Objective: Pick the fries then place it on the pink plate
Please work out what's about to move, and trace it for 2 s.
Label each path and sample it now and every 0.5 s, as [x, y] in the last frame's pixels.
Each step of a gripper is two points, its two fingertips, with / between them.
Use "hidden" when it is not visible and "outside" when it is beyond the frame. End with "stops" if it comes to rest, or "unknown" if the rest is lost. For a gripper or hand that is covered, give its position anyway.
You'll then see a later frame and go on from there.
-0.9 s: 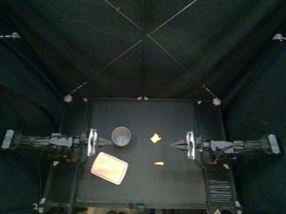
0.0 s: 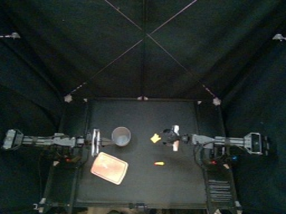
right gripper: [164, 142]/[164, 144] [160, 142]/[161, 147] [157, 142]/[158, 150] [155, 141]/[156, 152] [155, 136]/[157, 146]

